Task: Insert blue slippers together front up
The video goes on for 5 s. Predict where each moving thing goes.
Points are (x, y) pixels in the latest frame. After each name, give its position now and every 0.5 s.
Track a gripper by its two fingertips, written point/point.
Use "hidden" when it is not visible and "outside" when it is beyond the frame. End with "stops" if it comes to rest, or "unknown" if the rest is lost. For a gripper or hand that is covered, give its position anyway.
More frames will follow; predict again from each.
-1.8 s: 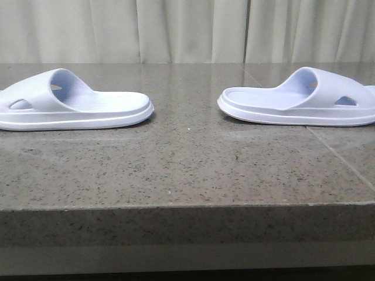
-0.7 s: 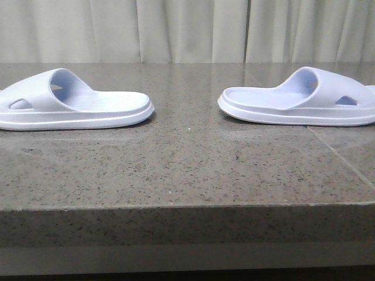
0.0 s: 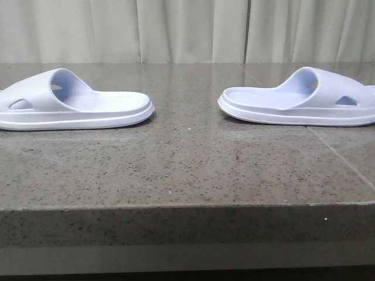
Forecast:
pale blue slipper: (69, 105) (69, 105) (69, 105) (69, 105) (69, 105) (69, 105) (73, 105) (78, 101) (87, 93) (90, 96) (91, 97)
robot's left gripper: outside outside outside outside outside outside (4, 114)/(21, 103) (10, 99)/(13, 97) (11, 54)/(14, 51) stops

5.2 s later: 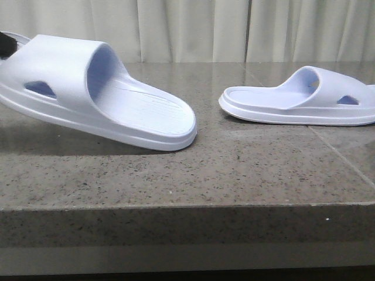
pale blue slipper: (91, 97) (91, 97) (115, 85) (146, 103) (154, 119) (151, 119) (142, 119) (142, 119) (146, 119) (153, 119) (153, 119)
pale blue slipper: (305, 102) (305, 100) (332, 68) (335, 46) (310, 67) (248, 82) (189, 100) (188, 100) (195, 96) (205, 93) (205, 93)
robot's left gripper: (12, 56)/(15, 52) (11, 56)/(15, 53) (19, 51)/(22, 47) (76, 79)/(79, 76) (83, 115)/(86, 112) (83, 115)/(86, 112) (75, 116)/(79, 113) (75, 116)/(79, 113) (82, 114)/(86, 111) (82, 114)/(85, 111) (74, 120)/(92, 105)
robot's right gripper: outside (369, 108)/outside outside outside outside (315, 53)/(322, 60) (252, 100)/(259, 105) (251, 101)/(258, 106) (279, 56)/(296, 72) outside outside

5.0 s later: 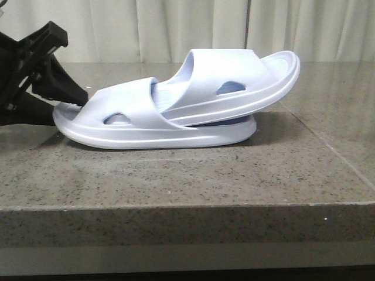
robot's left gripper: (74, 120)/(91, 106) (35, 68)/(67, 55) outside outside outside outside outside outside outside outside outside

